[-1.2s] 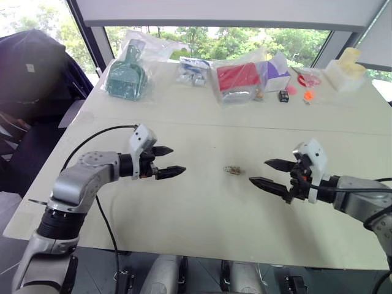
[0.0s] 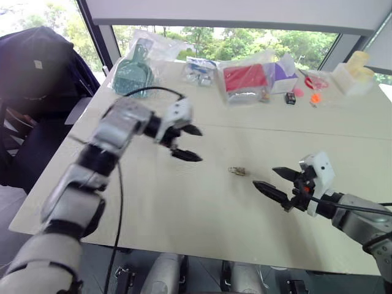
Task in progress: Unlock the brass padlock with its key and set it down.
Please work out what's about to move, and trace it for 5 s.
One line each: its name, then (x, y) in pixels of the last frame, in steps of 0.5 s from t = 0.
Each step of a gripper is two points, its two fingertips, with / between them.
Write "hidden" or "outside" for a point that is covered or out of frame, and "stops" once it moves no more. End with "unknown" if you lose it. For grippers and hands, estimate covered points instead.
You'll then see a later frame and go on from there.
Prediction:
brass padlock: (237, 171) (237, 172) (237, 174) (231, 154) (228, 136) (230, 130) (232, 125) (231, 123) (230, 123) (227, 122) (225, 119)
small silver key: (247, 173) (247, 174) (247, 177) (241, 156) hidden hidden hidden hidden (242, 121) (239, 120) (236, 117)
left gripper: (203, 135)/(203, 160) (228, 152)/(226, 172) (239, 168)/(238, 179) (236, 150)/(236, 160) (234, 132)/(234, 143) (236, 125)/(237, 136) (238, 118)/(239, 130) (238, 117)/(238, 129) (237, 117)/(236, 129) (234, 115)/(233, 127) (232, 112)/(231, 124)
right gripper: (272, 168)/(252, 181) (281, 170)/(258, 180) (287, 174)/(261, 181) (270, 160)/(249, 166) (255, 143)/(241, 146) (245, 129)/(237, 131) (238, 118)/(235, 119) (240, 119)/(237, 120) (240, 120)/(238, 121) (237, 118)/(235, 119) (236, 116)/(233, 117)

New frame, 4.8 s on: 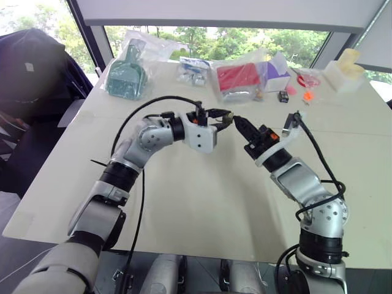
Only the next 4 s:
brass padlock: (225, 119) (225, 119) (226, 113) (235, 116) (235, 121) (236, 125) (231, 123) (229, 128) (228, 147)
small silver key: (236, 117) (236, 117) (239, 112) (249, 116) (248, 121) (248, 126) (244, 123) (241, 129) hidden
left gripper: (232, 112)/(231, 124) (232, 112)/(231, 124) (234, 106)/(233, 118) (243, 110)/(241, 124) (232, 102)/(235, 124) (220, 95)/(228, 123) (222, 93)/(230, 123) (219, 87)/(229, 116) (196, 120)/(206, 145)
right gripper: (235, 116)/(233, 116) (236, 118)/(233, 119) (245, 114)/(241, 113) (235, 116)/(230, 115) (235, 120)/(231, 119) (236, 124)/(233, 123) (231, 121)/(228, 121) (228, 126)/(225, 127) (230, 147)/(227, 149)

